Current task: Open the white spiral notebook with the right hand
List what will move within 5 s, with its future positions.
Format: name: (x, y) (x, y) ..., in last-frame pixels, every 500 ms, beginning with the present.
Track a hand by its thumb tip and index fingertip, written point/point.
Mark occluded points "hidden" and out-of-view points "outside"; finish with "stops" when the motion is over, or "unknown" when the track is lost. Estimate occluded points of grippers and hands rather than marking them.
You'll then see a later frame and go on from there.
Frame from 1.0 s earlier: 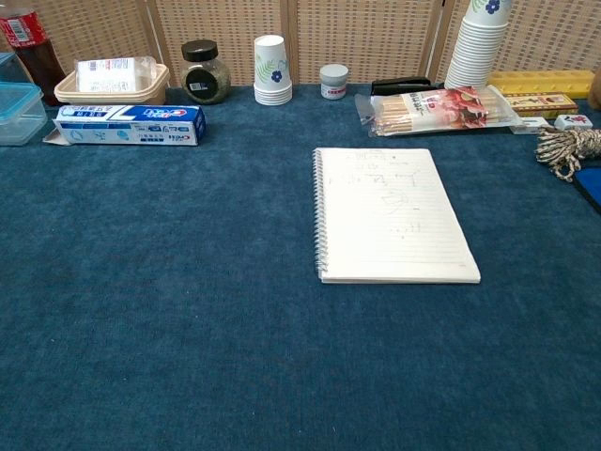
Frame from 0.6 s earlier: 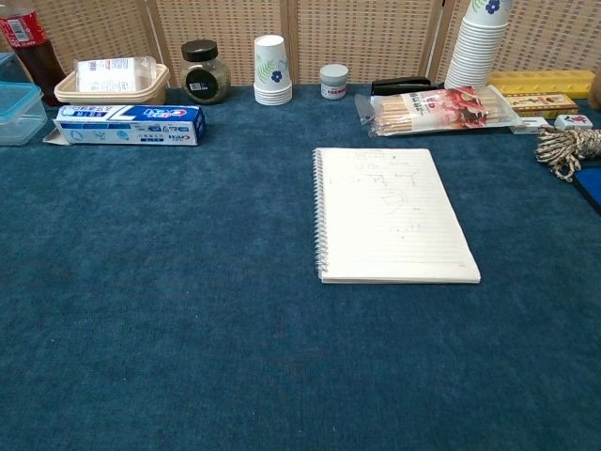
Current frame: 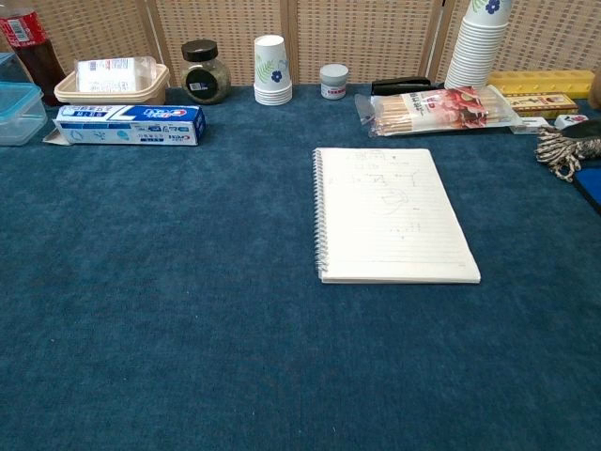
white spiral notebook: (388, 217) (388, 217) (388, 217) (388, 217) (388, 217) (380, 212) (359, 197) (351, 186) (349, 187) (328, 181) (295, 189)
silver and black robot hand: (599, 263)/(561, 133) (519, 272)/(481, 146) (487, 278)/(449, 163) (487, 290)/(445, 175) (477, 288)/(434, 177) (463, 278)/(427, 169) (435, 235)/(418, 123) (387, 188)/(385, 66) (310, 154)/(321, 27) (239, 183)/(249, 54) (196, 200)/(203, 60)

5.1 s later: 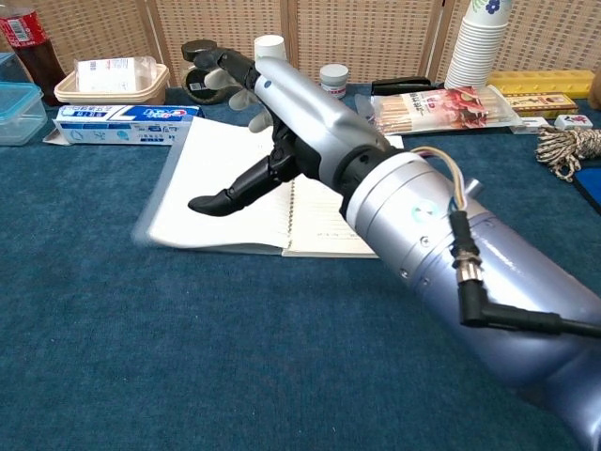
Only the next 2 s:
silver and black robot hand: (188, 204)/(193, 61) (217, 179)/(217, 30) (398, 199)/(378, 61) (586, 210)/(555, 70) outside

